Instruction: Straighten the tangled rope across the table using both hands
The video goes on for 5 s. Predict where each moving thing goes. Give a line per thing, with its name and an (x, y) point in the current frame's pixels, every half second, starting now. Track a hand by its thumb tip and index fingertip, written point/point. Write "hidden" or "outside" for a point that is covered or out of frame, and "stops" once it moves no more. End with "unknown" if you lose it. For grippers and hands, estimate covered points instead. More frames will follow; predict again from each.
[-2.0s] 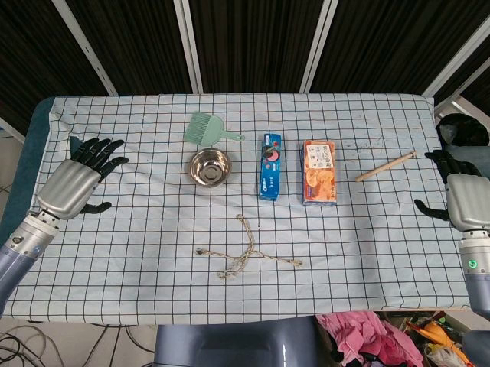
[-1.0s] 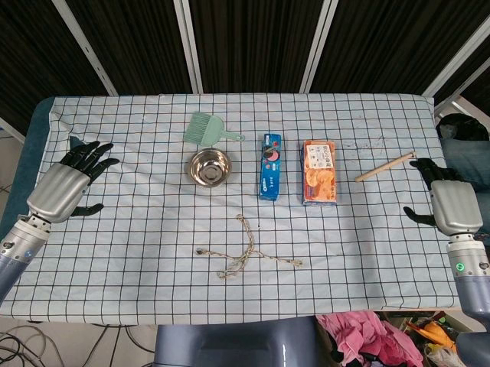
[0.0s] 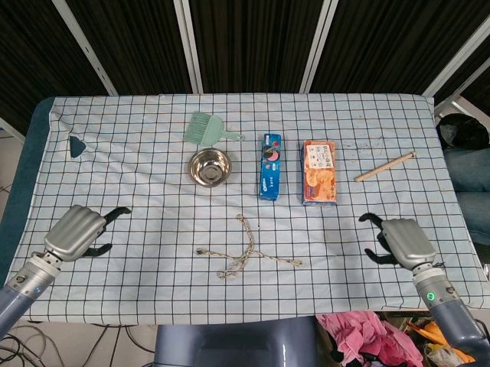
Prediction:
left hand: (112, 245)/(131, 212) (125, 250)/(142, 218) (136, 253)/(152, 222) (136, 250)/(152, 220) (135, 250)/(151, 220) (135, 252)/(151, 222) (134, 251)/(150, 222) (133, 250)/(149, 221) (146, 249)/(160, 227) (176, 252)/(192, 231) (191, 259)/(206, 240)
right hand: (365, 249)/(359, 220) (326, 267)/(320, 244) (298, 273)/(295, 256) (288, 265)/(288, 253) (289, 265)/(291, 257) (288, 263)/(291, 259) (288, 263)/(290, 259) (287, 262)/(290, 259) (290, 260)/(292, 257) (292, 258)/(293, 254) (293, 255)/(294, 252)

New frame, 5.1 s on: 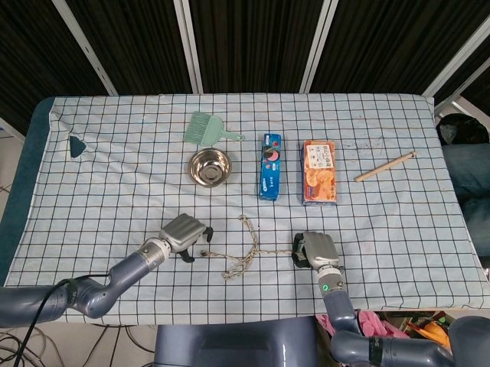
beige braided rope: (250, 253) (250, 252) (252, 252) (251, 252) (251, 252) (251, 252) (251, 252) (250, 252) (250, 252) (250, 251) (253, 239)
left hand: (194, 260)/(208, 242) (201, 265)/(214, 248) (212, 263)/(222, 248) (216, 260)/(223, 248) (214, 260)/(220, 250) (214, 258)/(218, 251) (214, 256)/(216, 251) (214, 254)/(215, 251) (214, 254)/(215, 251) (214, 252)/(216, 249) (205, 239)/(207, 236)
right hand: (293, 255)/(294, 252) (295, 252)/(296, 249) (296, 252)/(297, 249) (294, 254)/(296, 250) (294, 253)/(296, 250) (294, 254)/(295, 251) (293, 254)/(295, 251) (292, 255)/(294, 251) (292, 254)/(294, 251) (292, 253)/(293, 250) (311, 246)/(312, 242)

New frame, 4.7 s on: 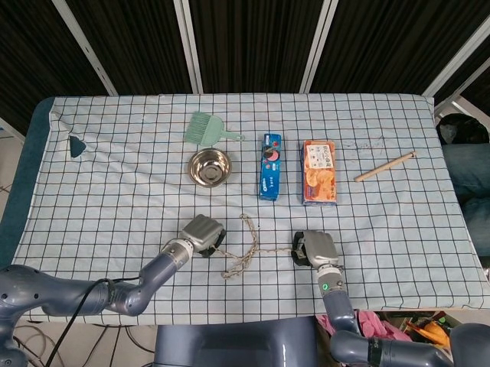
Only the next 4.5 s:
beige braided rope: (250, 251) (255, 231) (260, 228) (263, 228) (266, 228) stops
left hand: (214, 250)/(216, 246) (199, 232)/(201, 229) (168, 221)/(171, 217) (144, 221)/(146, 217) (132, 220)/(134, 216) (134, 224)/(135, 220) (138, 227)/(139, 223) (138, 226)/(139, 222) (134, 222)/(139, 203) (102, 213)/(109, 176)
right hand: (292, 252)/(294, 248) (323, 242)/(325, 238) (362, 239)/(364, 236) (384, 238)/(386, 234) (399, 235)/(401, 232) (404, 236)/(406, 233) (400, 238)/(403, 235) (398, 242)/(401, 235) (398, 243)/(405, 217) (404, 228)/(417, 182)

